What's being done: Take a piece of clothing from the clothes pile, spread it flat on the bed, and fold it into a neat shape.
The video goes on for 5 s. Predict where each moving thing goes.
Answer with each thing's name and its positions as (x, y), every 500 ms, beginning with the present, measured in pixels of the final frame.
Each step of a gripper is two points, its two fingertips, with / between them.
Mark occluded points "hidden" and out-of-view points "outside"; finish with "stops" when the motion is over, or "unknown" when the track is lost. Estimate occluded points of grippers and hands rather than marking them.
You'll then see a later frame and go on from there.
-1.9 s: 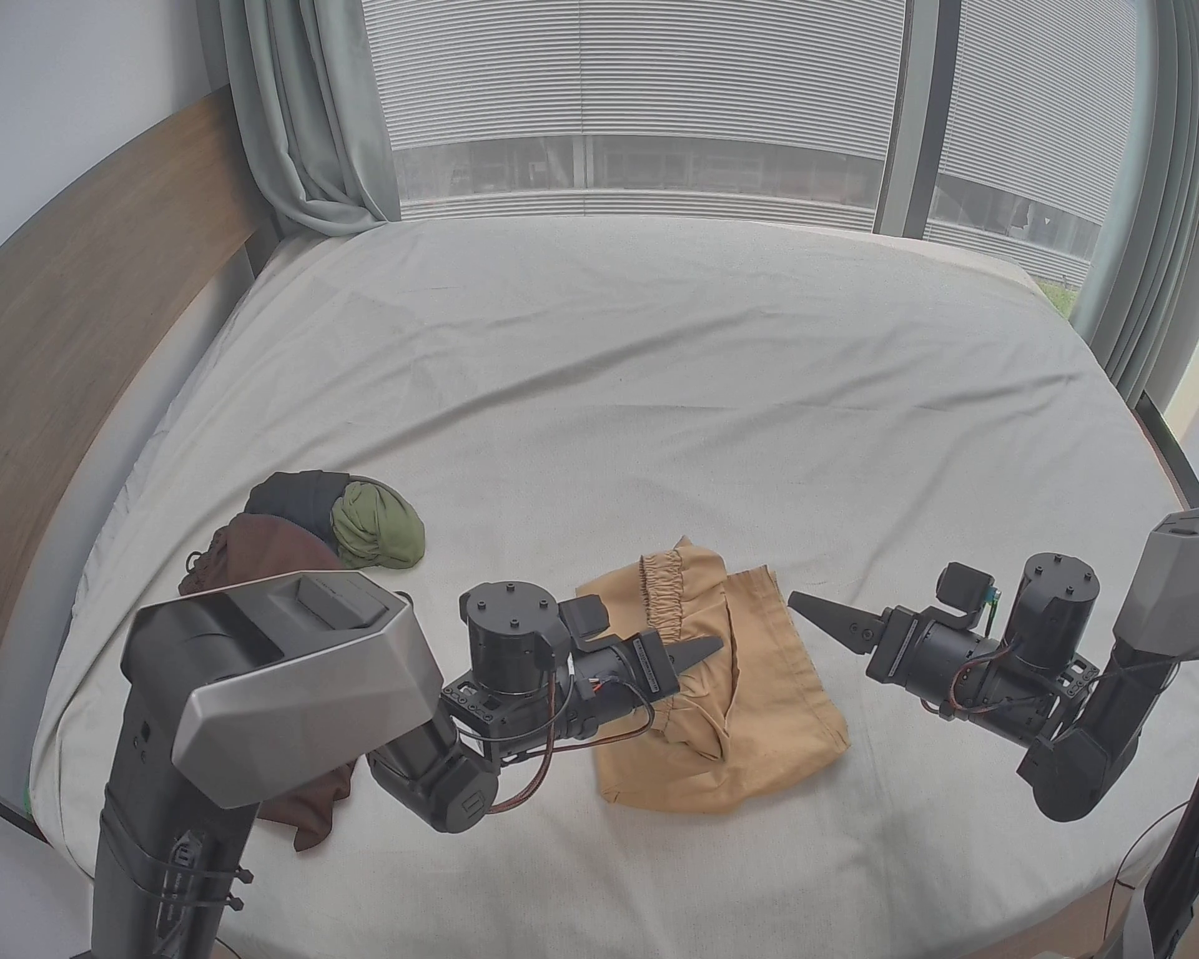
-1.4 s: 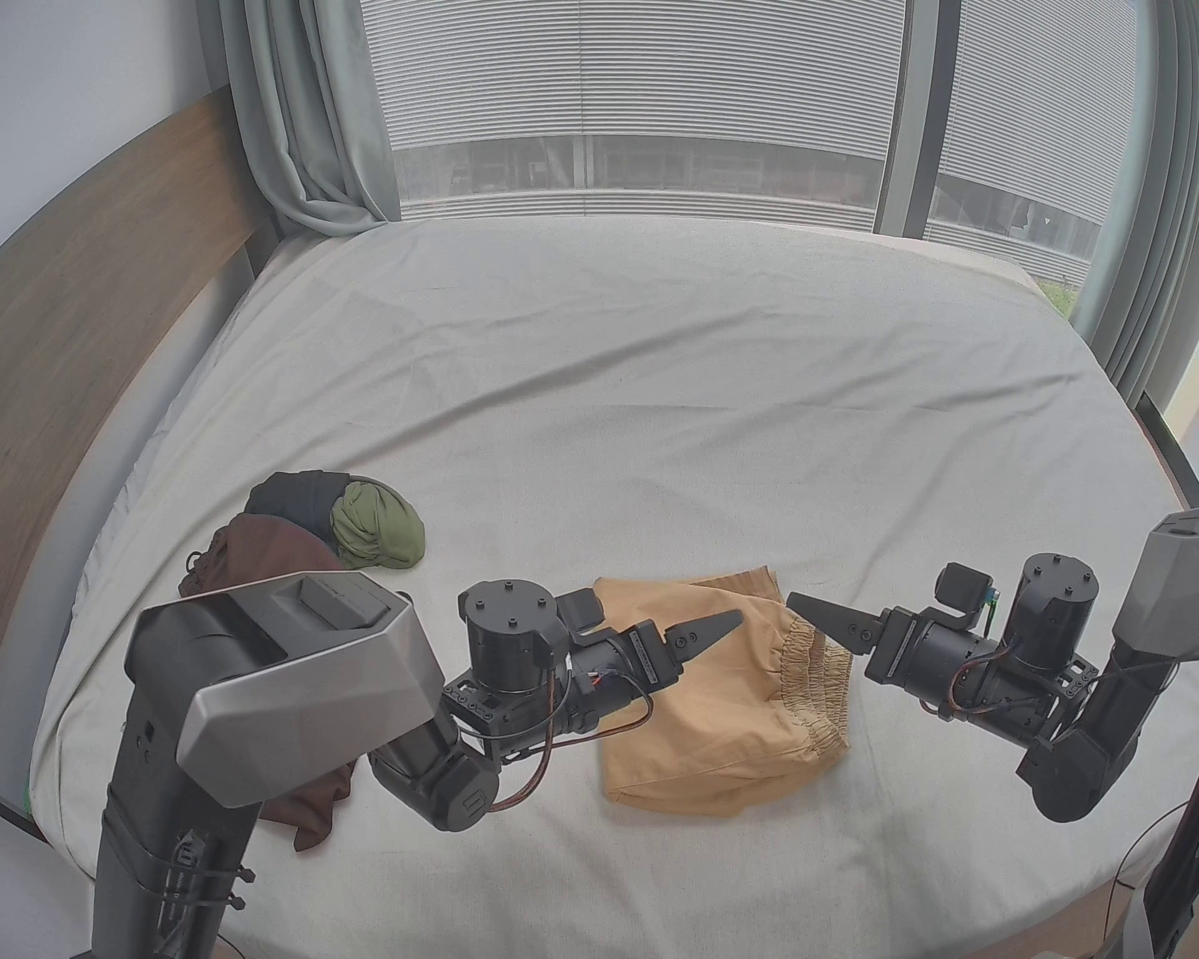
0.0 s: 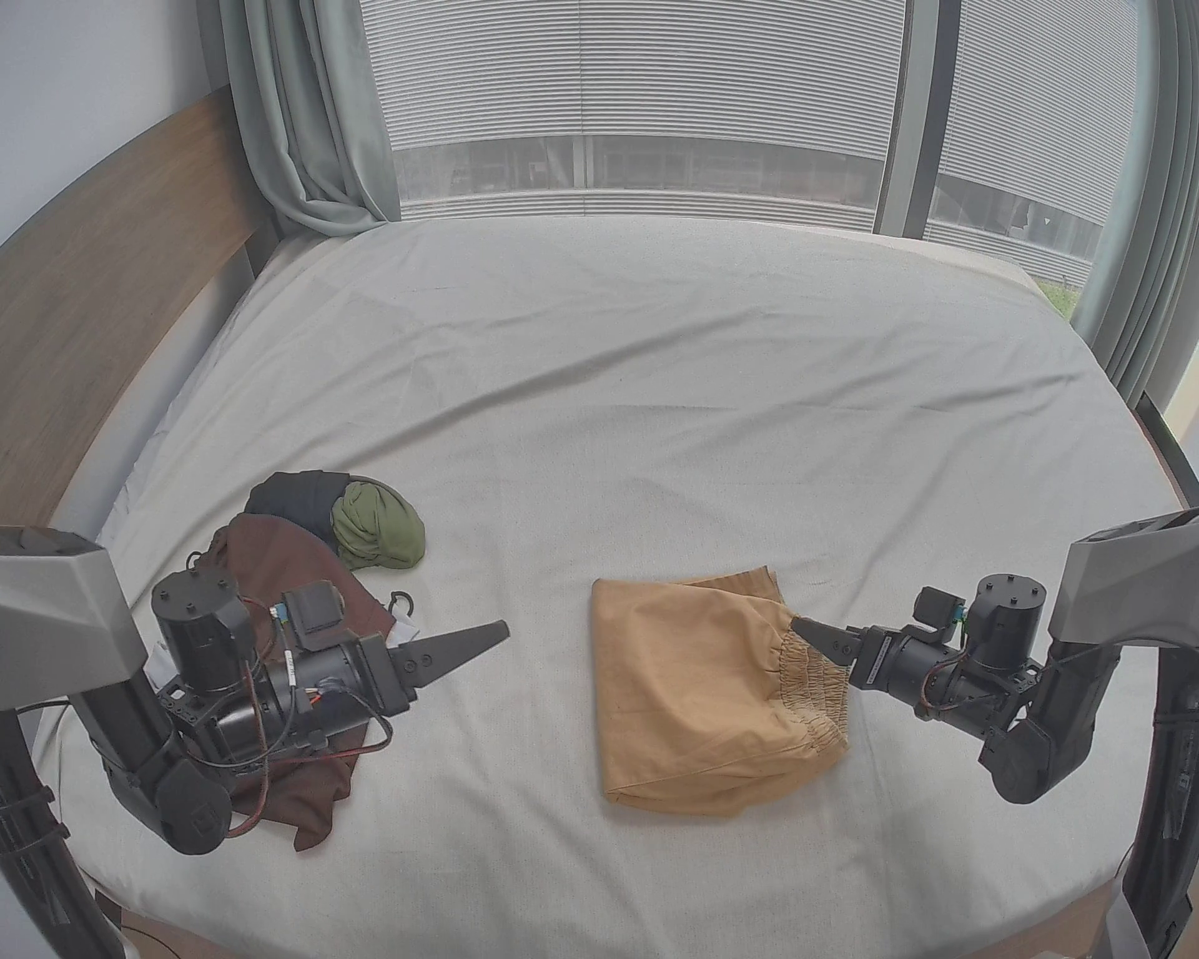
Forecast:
robot's left gripper: (460, 638)/(503, 630) (443, 629)/(497, 630) (450, 641)/(504, 642) (451, 646)/(506, 647) stops
robot's right gripper: (797, 618)/(850, 626) (779, 626)/(831, 634) (796, 630)/(803, 631) (817, 611)/(821, 612) (816, 610)/(828, 612) (811, 656)/(871, 657) (805, 697)/(864, 703) (788, 719)/(847, 724) (763, 712)/(817, 726) (760, 707)/(804, 720) (767, 709)/(779, 713)

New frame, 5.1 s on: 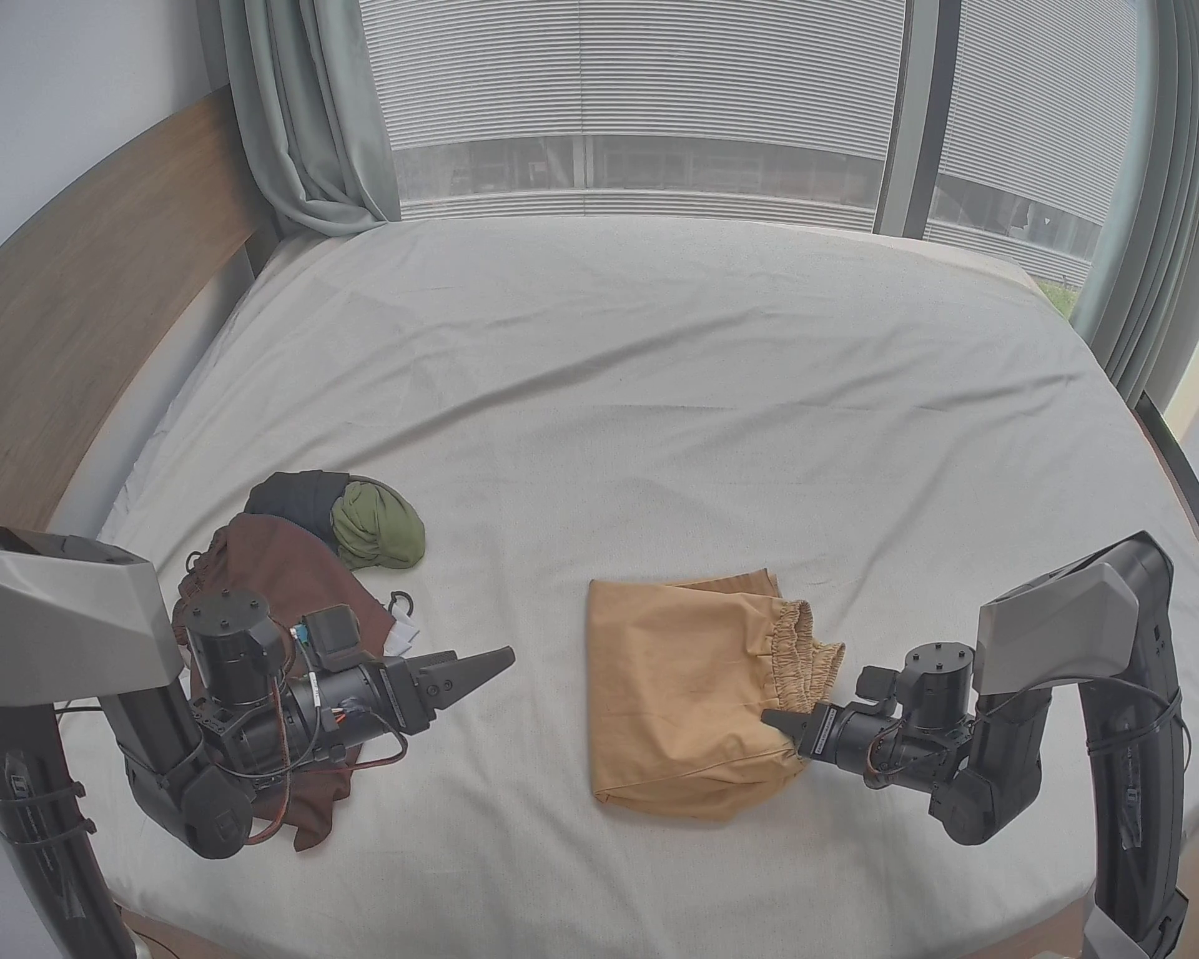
tan shorts: (704, 693) (709, 674) (713, 654) (711, 626) (699, 585) (686, 544) (666, 532) (645, 528) (631, 533) (648, 571) (657, 578)
robot's left gripper: (453, 653)/(508, 654) (451, 637)/(505, 637) (450, 635)/(505, 636) (442, 635)/(507, 670) (441, 643)/(507, 694) stops
robot's right gripper: (766, 711)/(778, 714) (766, 665)/(776, 670) (760, 626)/(768, 630) (762, 584)/(770, 590) (753, 522)/(759, 530) (734, 474)/(741, 483) (709, 439)/(717, 450) (674, 410)/(683, 421) (658, 481)/(670, 488) (708, 548)/(719, 555) (719, 565)/(730, 571)

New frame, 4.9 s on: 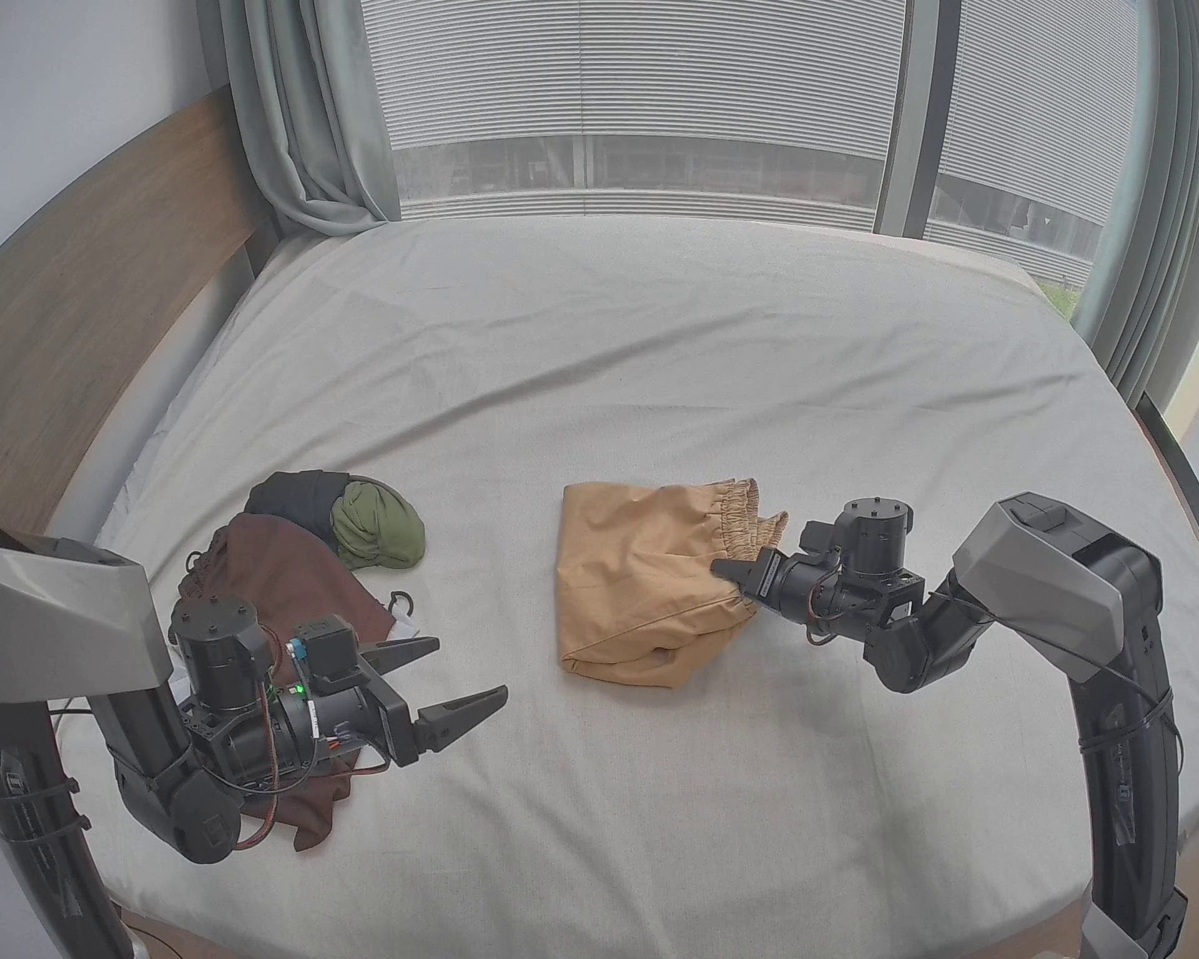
robot's left gripper: (437, 641)/(502, 690) (437, 640)/(502, 689) (438, 639)/(503, 688) (437, 638)/(502, 686) (433, 637)/(497, 684) (432, 638)/(496, 684) (428, 625)/(492, 665) (426, 630)/(491, 679) (413, 659)/(480, 731) (399, 668)/(462, 766) (376, 679)/(436, 792)
robot's right gripper: (717, 561)/(728, 568) (725, 554)/(771, 580) (753, 496)/(799, 524) (692, 515)/(742, 538) (682, 569)/(734, 588) (686, 591)/(737, 607) (695, 585)/(745, 605) (737, 598)/(794, 597) (814, 661)/(876, 627) (921, 640)/(976, 602) (1018, 662)/(1062, 617)

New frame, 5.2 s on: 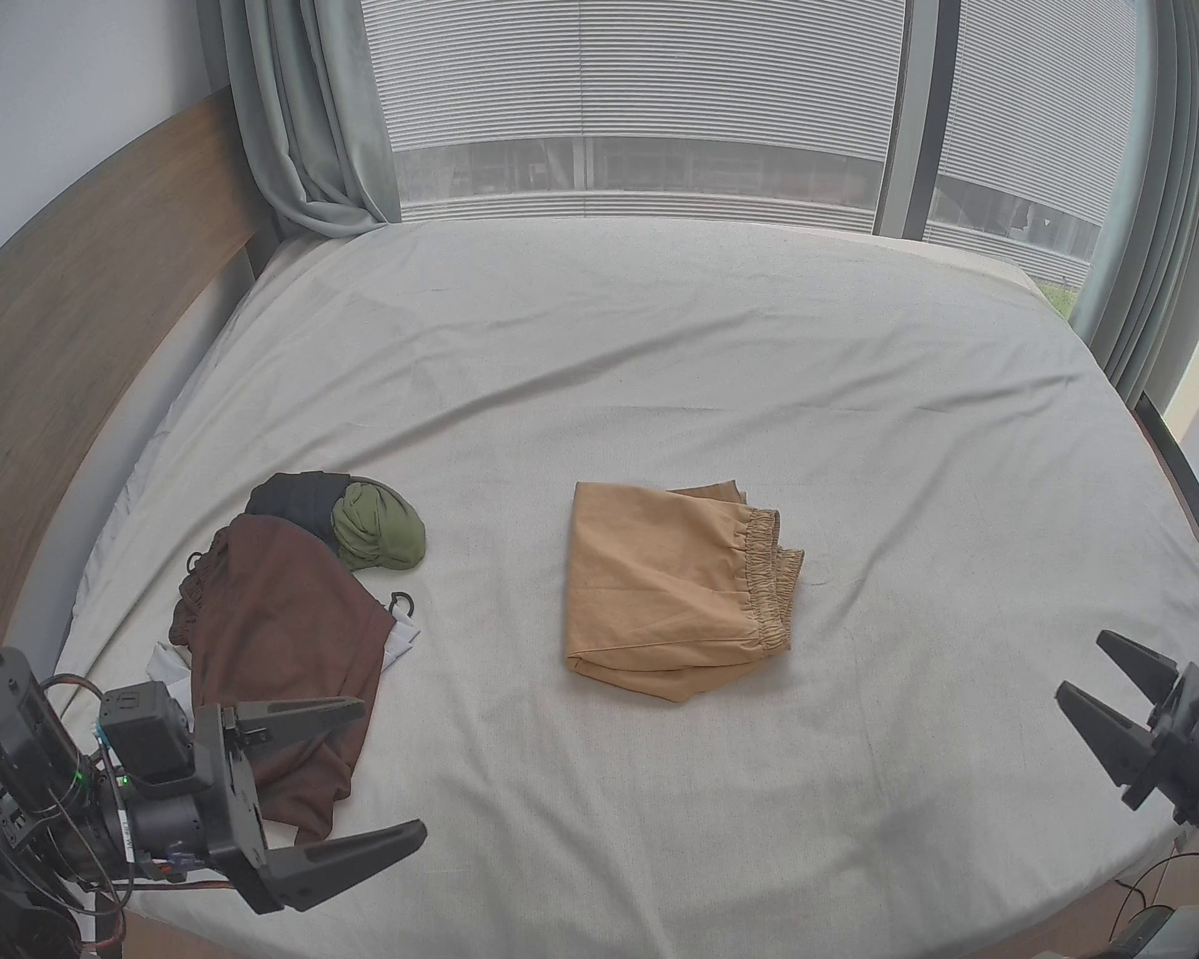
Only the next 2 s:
robot's left gripper: (361, 703)/(418, 824) (274, 741)/(326, 868) (196, 820)/(254, 940) (132, 829)/(213, 921) (57, 793)/(144, 847)
robot's right gripper: (1065, 680)/(1104, 630) (1131, 747)/(1168, 685) (1114, 826)/(1163, 758) (1156, 773)/outside (1143, 787)/outside

